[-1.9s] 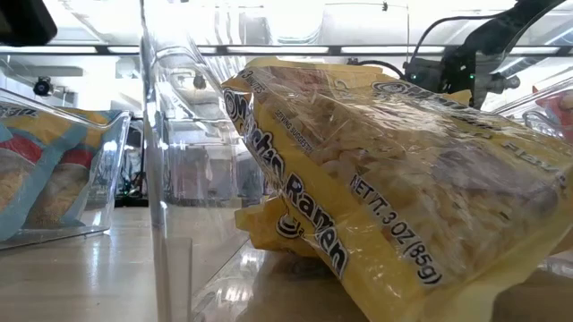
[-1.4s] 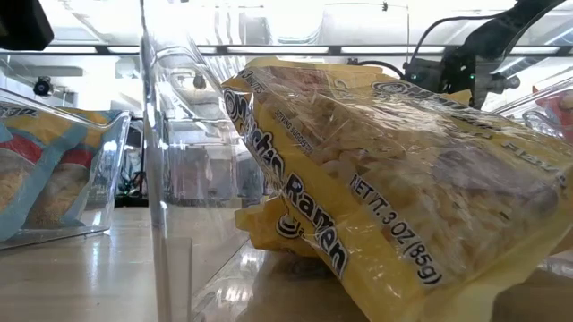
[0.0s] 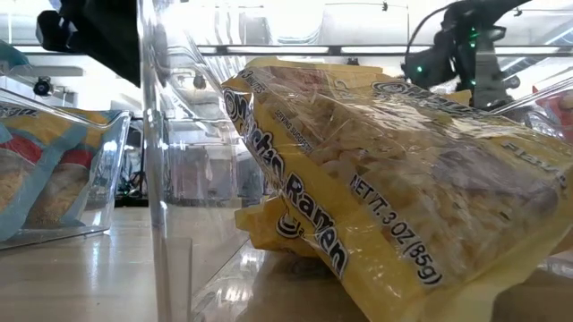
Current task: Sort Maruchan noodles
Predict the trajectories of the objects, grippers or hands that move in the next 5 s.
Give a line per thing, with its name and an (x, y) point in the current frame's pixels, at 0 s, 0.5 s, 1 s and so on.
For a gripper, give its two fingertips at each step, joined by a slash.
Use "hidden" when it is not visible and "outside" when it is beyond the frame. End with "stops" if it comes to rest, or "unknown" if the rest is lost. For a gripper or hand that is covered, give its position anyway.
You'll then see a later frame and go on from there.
left gripper: (149, 91)/(170, 82) (152, 86)/(174, 77) (179, 86)/(194, 80) (223, 91)/(238, 87) (239, 105)/(260, 101) (235, 123)/(262, 118) (237, 134)/(267, 130) (245, 145)/(275, 142) (251, 153)/(280, 149) (255, 156)/(283, 153) (259, 159)/(286, 157)
right gripper: (475, 141)/(500, 141) (478, 154)/(504, 154) (463, 159)/(490, 159) (439, 159)/(466, 159) (424, 159)/(451, 159) (414, 160)/(441, 160) (400, 158)/(428, 158) (385, 151)/(414, 151) (386, 153)/(414, 153) (388, 156)/(417, 156) (391, 159)/(419, 159)

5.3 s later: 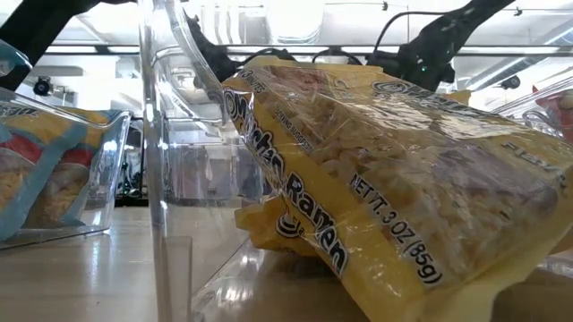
left gripper: (261, 161)/(288, 159) (263, 168)/(289, 166) (265, 174)/(289, 173) (268, 179)/(288, 179) stops
right gripper: (392, 161)/(421, 161) (394, 163)/(422, 163) (392, 170)/(417, 170) (385, 180)/(409, 180) (385, 176)/(408, 176) (396, 164)/(418, 164) (396, 168)/(419, 168) (394, 176)/(417, 176) (393, 181)/(416, 181) (396, 172)/(420, 172) (400, 164)/(424, 164)

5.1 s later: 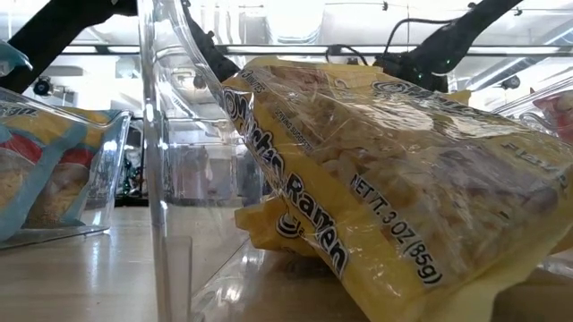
left gripper: (272, 179)/(292, 179) (276, 165)/(299, 165) (274, 171)/(299, 171) (274, 174)/(299, 174) (274, 174)/(299, 174) (270, 159)/(300, 159) (268, 161)/(300, 161) (267, 168)/(299, 168) (267, 172)/(298, 172) stops
right gripper: (401, 163)/(424, 163) (396, 184)/(419, 184) (391, 178)/(414, 178) (384, 168)/(407, 168) (376, 182)/(399, 182) (376, 174)/(401, 174) (387, 169)/(413, 169) (402, 165)/(428, 165) (411, 164)/(438, 164) (412, 166)/(439, 166) (408, 173)/(433, 173)

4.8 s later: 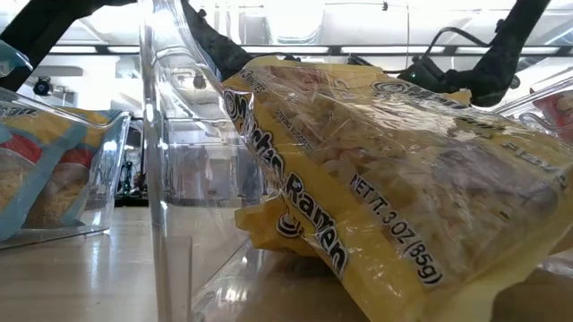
red ramen packet: hidden hidden hidden hidden hidden (432, 94) (497, 34) (548, 0) hidden hidden hidden
pale noodle cup: hidden hidden hidden hidden (244, 141) (235, 134) (235, 130) (238, 118) (237, 109) hidden hidden
left gripper: (267, 172)/(295, 172) (267, 172)/(295, 172) (262, 163)/(290, 163) (257, 154)/(284, 154) (240, 141)/(265, 140) (231, 134)/(256, 131) (229, 129)/(255, 125) (230, 118)/(257, 115) (228, 104)/(257, 103) (227, 97)/(260, 97) outside
right gripper: (410, 168)/(437, 168) (405, 181)/(426, 181) (405, 181)/(423, 181) (405, 181)/(420, 181) (407, 159)/(422, 159) (426, 106)/(441, 97) (475, 46)/(480, 13) outside outside outside (521, 48)/(523, 32)

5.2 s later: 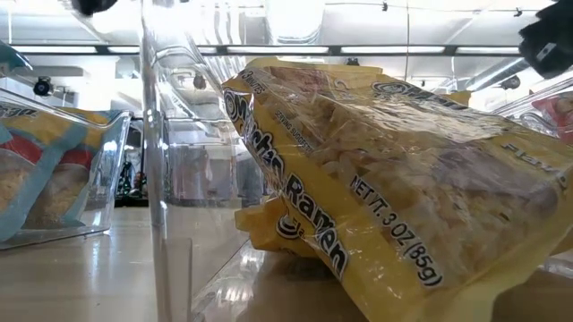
left gripper: outside (161, 86)/(172, 73) (160, 102)/(170, 92) (157, 118)/(168, 109) (154, 134)/(166, 125) (149, 148)/(163, 139) (148, 142)/(163, 135) (154, 120)/(167, 116) (156, 116)/(167, 111) (157, 112)/(167, 107) (158, 109)/(167, 104)
right gripper: (521, 48)/(523, 32) (506, 46)/(515, 27) (497, 84)/(501, 68) (492, 95)/(494, 81) (487, 97)/(488, 84) stops

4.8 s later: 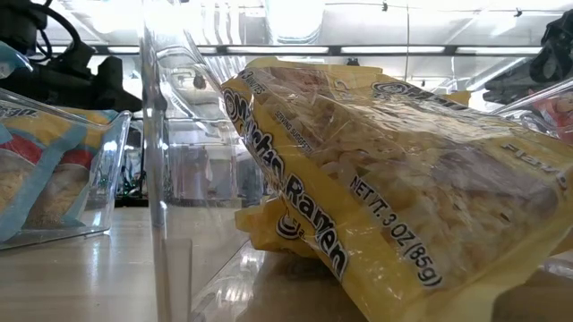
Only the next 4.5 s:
right gripper: (483, 98)/(485, 86) (483, 98)/(485, 86) (483, 98)/(485, 86) (482, 98)/(484, 87) (477, 102)/(480, 94) (466, 120)/(469, 113) (467, 138)/(473, 131) stops

